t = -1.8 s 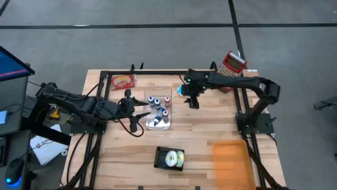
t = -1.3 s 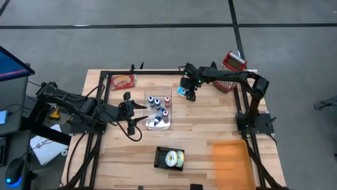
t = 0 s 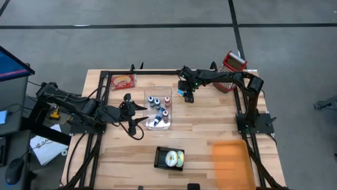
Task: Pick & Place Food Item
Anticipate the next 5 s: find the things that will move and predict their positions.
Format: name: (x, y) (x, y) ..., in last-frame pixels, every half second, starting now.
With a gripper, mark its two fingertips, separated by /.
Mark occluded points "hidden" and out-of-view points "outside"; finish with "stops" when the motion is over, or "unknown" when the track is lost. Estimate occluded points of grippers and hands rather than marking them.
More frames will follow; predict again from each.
blue frosted donut: (183, 91) (186, 93) (188, 95) (188, 113) (187, 125) (187, 127) (187, 128) (187, 128) (187, 128) (187, 128) (184, 133)
robot's right gripper: (183, 96)/(183, 91) (182, 97)/(182, 93) (187, 100)/(187, 97) (193, 118)/(192, 115) (192, 132)/(192, 129) (189, 122)/(192, 120) (191, 126)/(198, 125) (190, 128)/(197, 128) (187, 129)/(194, 129) (188, 128)/(194, 128) (186, 131)/(190, 132)

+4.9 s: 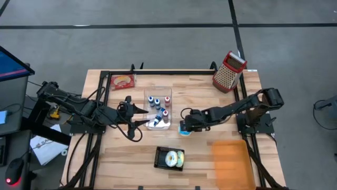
blue frosted donut: (185, 130) (180, 144) (174, 151) (173, 156) (170, 154) (167, 159) (166, 157) (166, 155) (165, 158) stops
robot's left gripper: (148, 113)/(150, 120) (148, 114)/(149, 121) (148, 114)/(149, 121) (147, 118)/(148, 125) (130, 126)/(129, 134) (115, 130)/(112, 137) stops
robot's right gripper: (186, 129)/(190, 129) (185, 149)/(189, 149) (176, 152)/(181, 150) (176, 153)/(180, 151) (174, 154)/(179, 154) (168, 159)/(173, 159) (170, 154)/(175, 154) (167, 153)/(172, 152) (168, 155)/(173, 154) (166, 155)/(173, 154) (171, 142)/(178, 141)

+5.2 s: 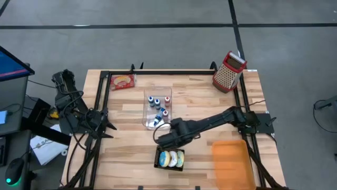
red snack packet: (123, 82) (123, 82) (123, 82) (123, 82) (123, 82) (123, 82) (123, 82) (123, 81) (124, 81) (131, 79) (143, 76)
robot's left gripper: (117, 130)/(114, 138) (126, 104)/(127, 109) (127, 98)/(129, 103) (123, 87)/(126, 94) (122, 89)/(126, 86) (124, 89)/(125, 84) (128, 90)/(128, 86) (129, 89)/(129, 84) (126, 87)/(126, 85) (132, 80)/(132, 80) (141, 83)/(141, 83)
robot's right gripper: (175, 137)/(182, 135) (180, 115)/(186, 112) (189, 107)/(194, 104) (192, 109)/(197, 106) (192, 109)/(196, 106) (192, 112)/(196, 109) (192, 110)/(196, 108) (192, 109)/(197, 107) (191, 109)/(196, 108) (191, 110)/(195, 109) (188, 99)/(192, 98)

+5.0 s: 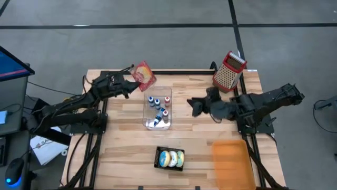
red snack packet: (143, 76) (154, 83) (161, 88) (162, 88) (163, 90) (174, 101) (198, 127) (218, 152) (237, 161) (243, 164) (237, 164)
robot's left gripper: (141, 83)/(141, 83) (151, 92)/(151, 92) (158, 98)/(158, 98) (157, 97)/(157, 97) (156, 97)/(156, 97) (144, 94)/(145, 95) (138, 89)/(140, 91) (139, 89)/(140, 90) (142, 88)/(143, 89) (145, 90)/(145, 91) (146, 95)/(146, 96)
robot's right gripper: (188, 99)/(192, 98) (175, 86)/(178, 86) (164, 87)/(168, 87) (163, 88)/(165, 88) (164, 88)/(164, 88) (170, 90)/(170, 90) (201, 124)/(201, 124) (217, 150)/(218, 150) (240, 166)/(240, 166) (246, 163)/(246, 163) (234, 162)/(234, 162)

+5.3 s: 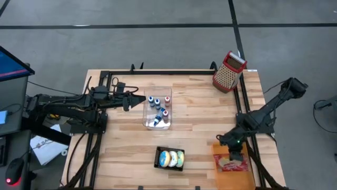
robot's left gripper: (146, 97)/(146, 98) (146, 97)/(146, 98) (146, 97)/(146, 98) (146, 96)/(146, 97) (146, 96)/(146, 97) (146, 96)/(146, 97) (146, 96)/(146, 97) (146, 97)/(146, 98) (146, 99)/(146, 100) (146, 102)/(146, 104) (142, 101)/(142, 104)
robot's right gripper: (231, 160)/(231, 160) (230, 158)/(230, 156) (227, 151)/(228, 147) (215, 140)/(215, 140) (207, 146)/(208, 146) (212, 147)/(212, 147) (199, 141)/(199, 141) (191, 158)/(191, 158) (186, 159)/(186, 159) (183, 150)/(183, 150) (186, 143)/(186, 143)

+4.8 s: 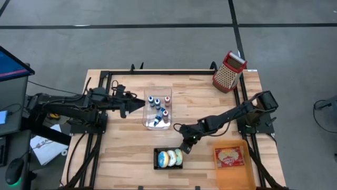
robot's left gripper: (146, 102)/(145, 105) (141, 106)/(141, 107) (137, 112)/(137, 112) (132, 115)/(132, 115) (132, 118)/(132, 118) (134, 117)/(134, 118) (136, 119)/(136, 119) stops
robot's right gripper: (183, 147)/(183, 147) (191, 137)/(191, 137) (190, 131)/(190, 131) (191, 129)/(191, 129) (192, 132)/(192, 132) (187, 123)/(187, 123) (191, 122)/(191, 122) (206, 122)/(206, 122) (211, 119)/(211, 119) stops

